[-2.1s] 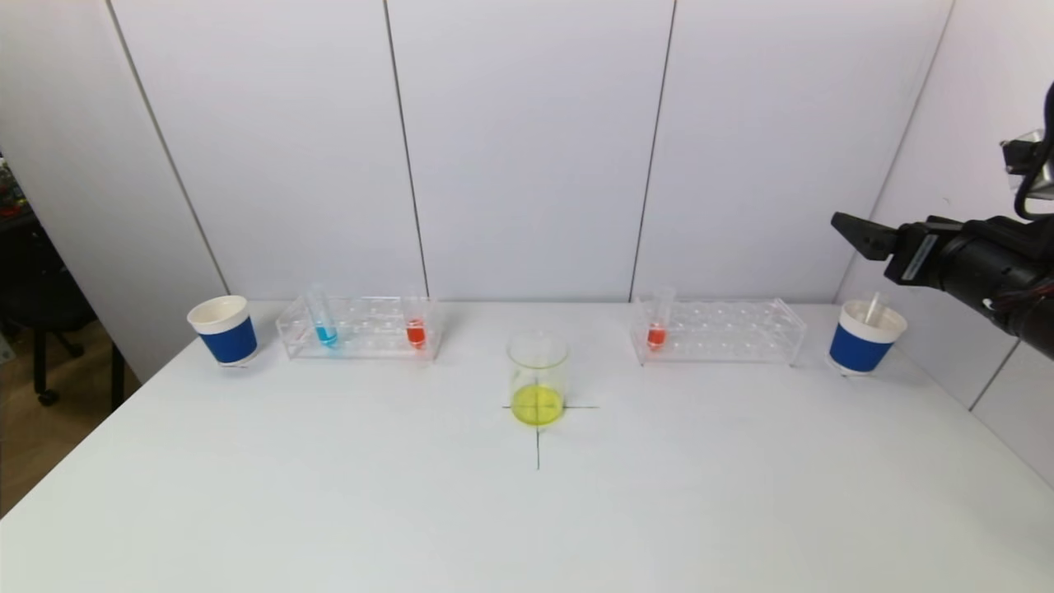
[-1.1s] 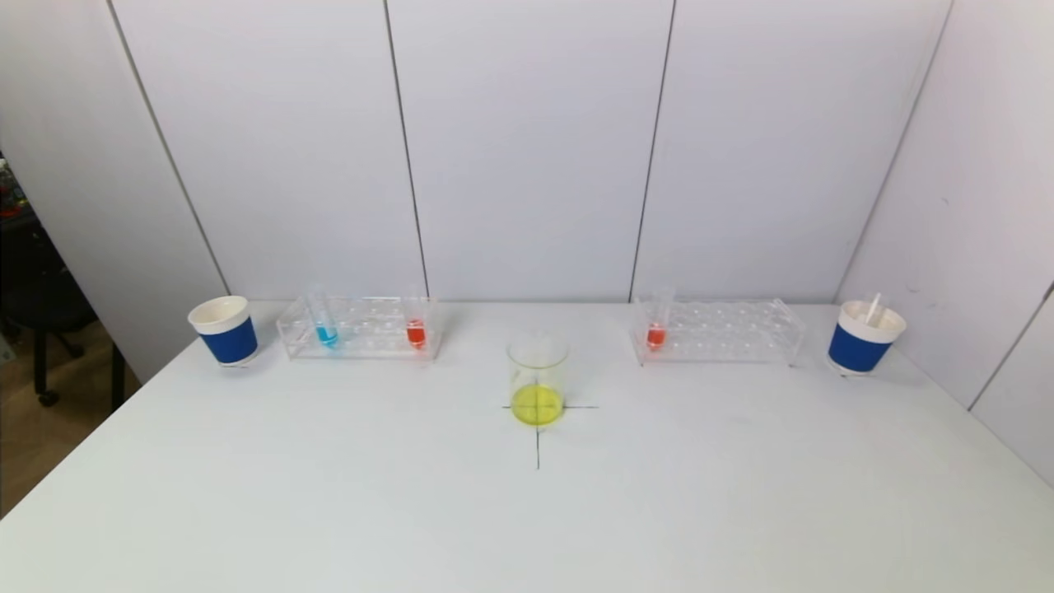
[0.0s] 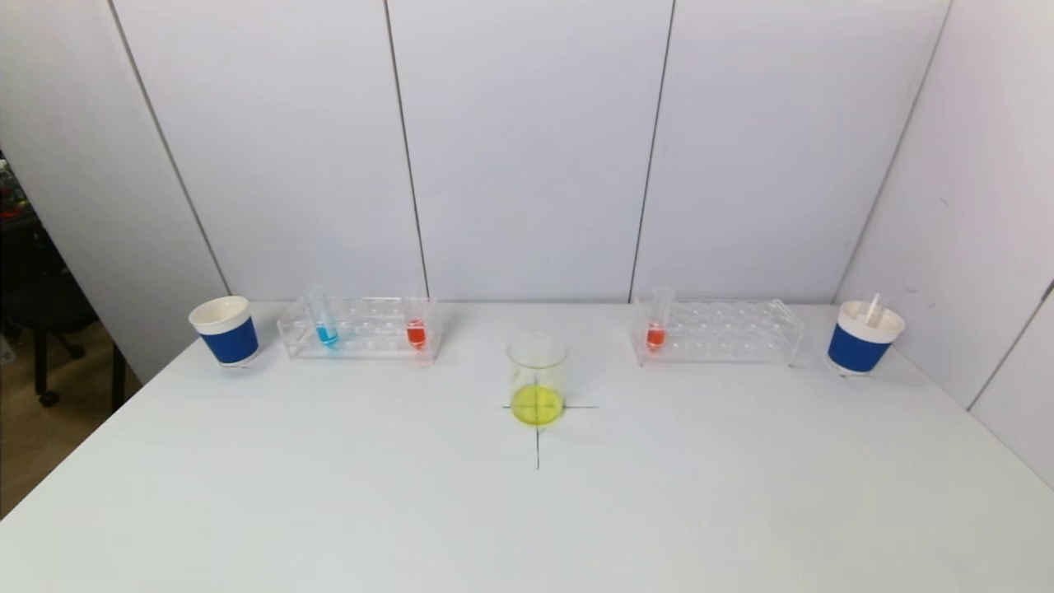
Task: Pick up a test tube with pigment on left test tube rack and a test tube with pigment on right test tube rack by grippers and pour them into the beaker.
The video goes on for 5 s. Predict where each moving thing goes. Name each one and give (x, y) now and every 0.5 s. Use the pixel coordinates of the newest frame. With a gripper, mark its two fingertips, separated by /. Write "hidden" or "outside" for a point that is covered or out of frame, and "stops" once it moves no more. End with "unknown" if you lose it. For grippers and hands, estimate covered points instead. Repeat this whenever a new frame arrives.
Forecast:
robot's left gripper: outside outside outside outside outside outside outside (2, 276)/(131, 276) (154, 255)/(248, 257) (219, 278)/(290, 283) (251, 293)/(314, 297)

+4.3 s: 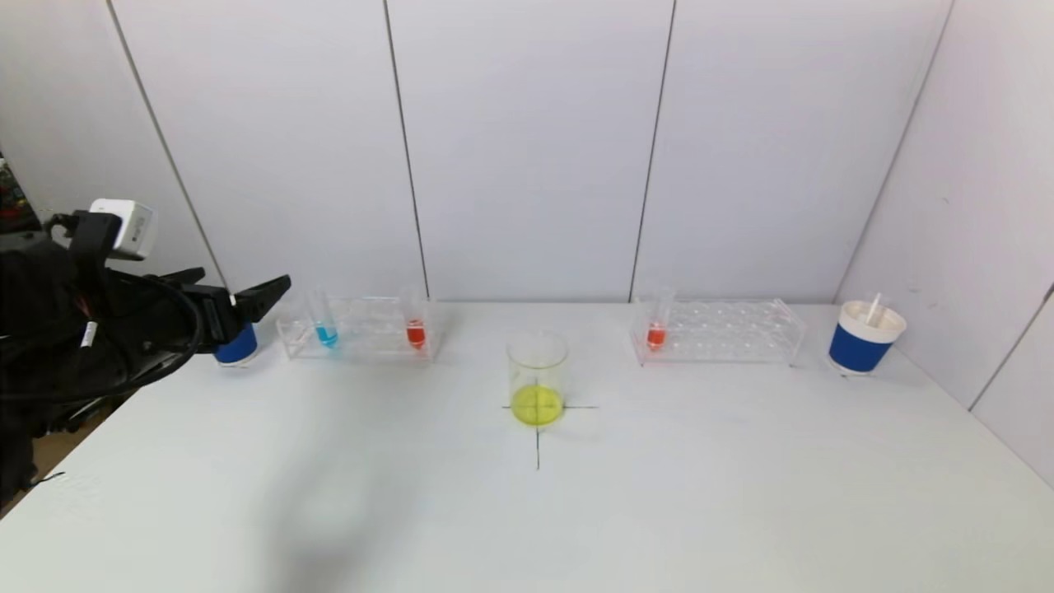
robot's left gripper: (197, 267)/(275, 271) (238, 288)/(304, 292) (260, 300)/(320, 304) (267, 305)/(326, 308) (272, 299)/(329, 302) (278, 294)/(335, 298) (285, 293)/(340, 297) (291, 291)/(347, 295) stops

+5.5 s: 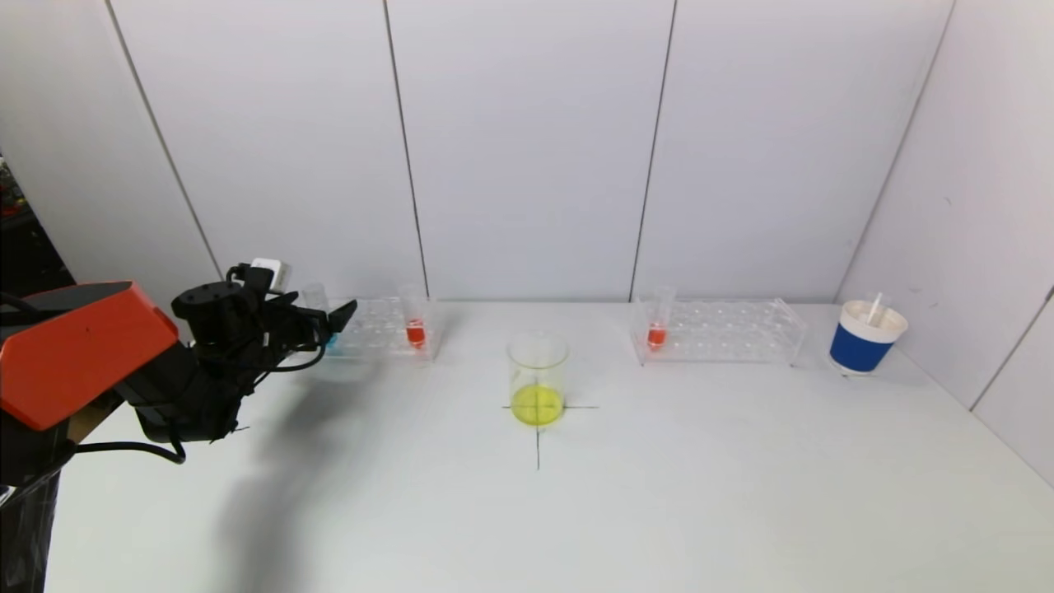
test tube with blue pigment: (323, 318) (322, 317) (321, 316) (321, 315) (320, 299) (318, 271) (315, 242) (355, 218) (422, 198) (462, 211) (493, 237)
robot's left gripper: (293, 290)/(347, 296) (310, 289)/(330, 291) (314, 290)/(327, 292) (314, 290)/(327, 291) (310, 279)/(323, 280) (304, 254)/(318, 255) (303, 215)/(317, 217) (343, 172)/(358, 175) (425, 155)/(440, 160) (501, 192)/(515, 200) (525, 222)/(537, 233)

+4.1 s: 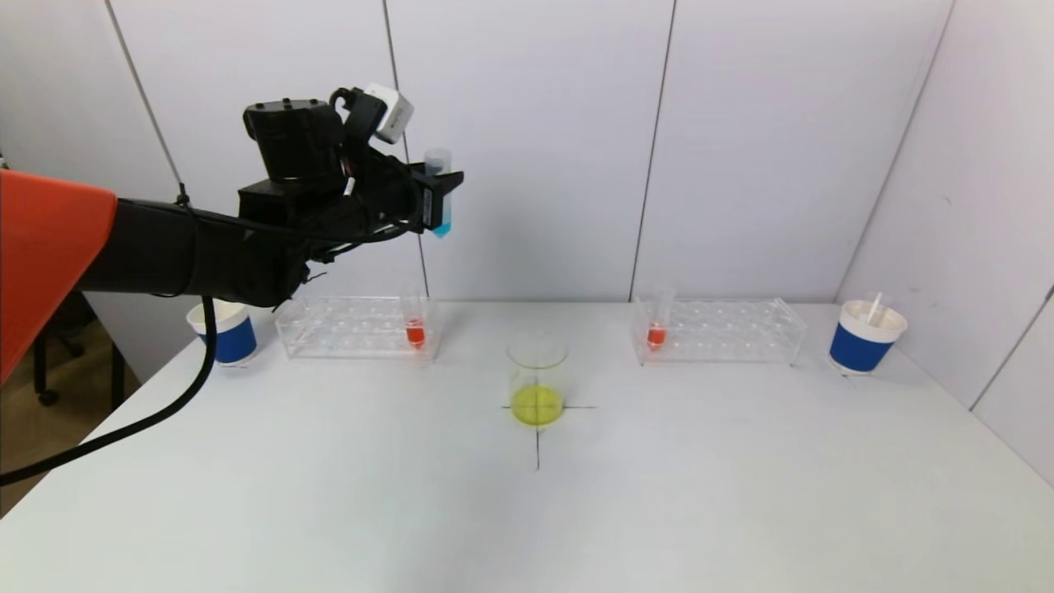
test tube with blue pigment: (440, 193) (470, 218) (501, 243) (525, 266) (524, 276) (524, 287) (525, 295) (524, 293) (521, 298) stops
robot's left gripper: (448, 157)/(463, 164) (508, 201)/(521, 210) (530, 226)/(541, 238) (543, 237)/(550, 253) (539, 255)/(543, 273) (543, 270)/(544, 289) (543, 275)/(544, 293) (542, 272)/(543, 290) (540, 278)/(541, 295) (540, 286)/(540, 303) (535, 292)/(533, 308)

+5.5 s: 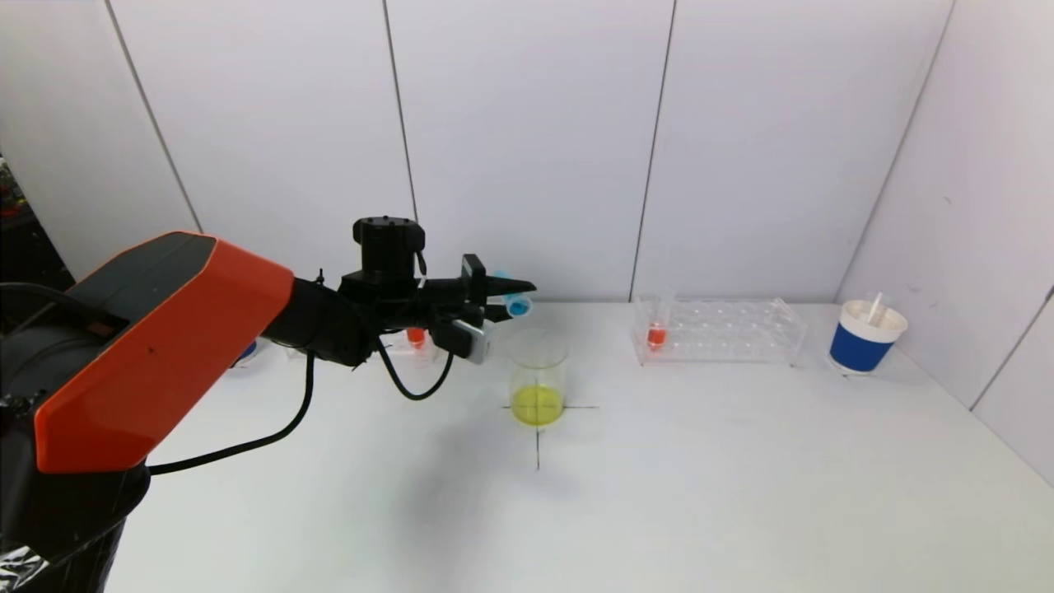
test tube with blue pigment: (511, 293) (512, 292) (515, 291) (524, 283) (525, 279) (523, 276) (520, 274) (518, 272) (509, 260) (486, 220) (451, 180)
robot's left gripper: (532, 281)/(530, 297) (533, 282)/(530, 296) (537, 285)/(532, 299) (546, 276)/(541, 289) (545, 272)/(540, 285) (546, 270)/(540, 282) (543, 280)/(538, 293) (540, 270)/(538, 286) (522, 233)/(524, 250) (494, 191)/(501, 208) (458, 131)/(470, 146)

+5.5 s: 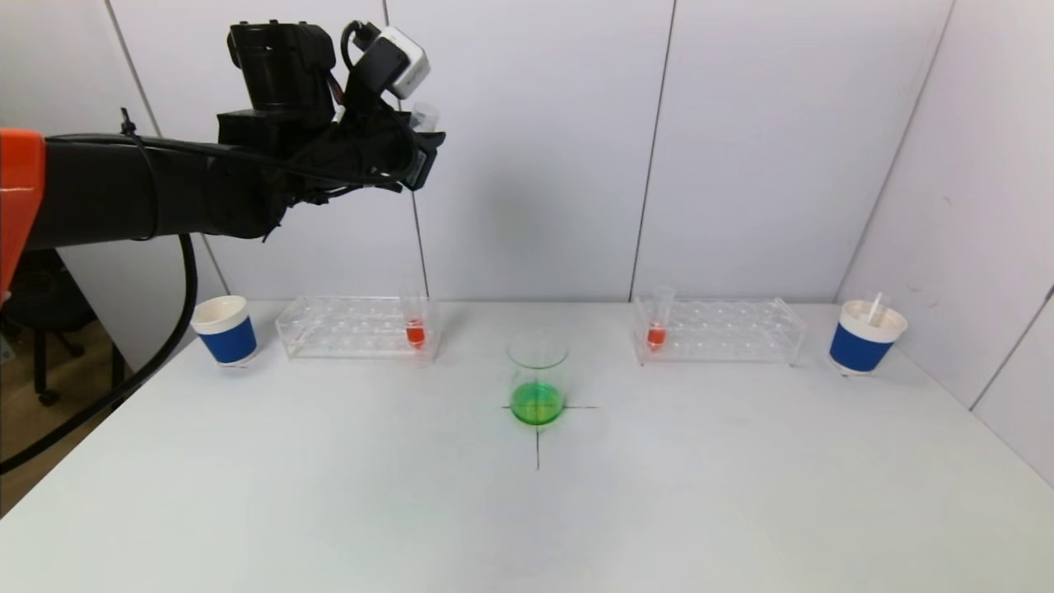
test tube with blue pigment: (418, 142) (343, 126) (270, 131) (219, 147) (201, 175) (192, 207) (194, 235) (198, 263) (202, 288) (208, 296) (214, 305)
robot's left gripper: (413, 106)/(429, 117) (333, 86)/(351, 93) (253, 94)/(271, 97) (203, 113)/(222, 115) (189, 144)/(208, 145) (179, 180)/(197, 181) (179, 211)/(197, 211) (178, 239)/(196, 239) (187, 257)/(203, 256) (195, 268)/(211, 267) (198, 272)/(214, 271)

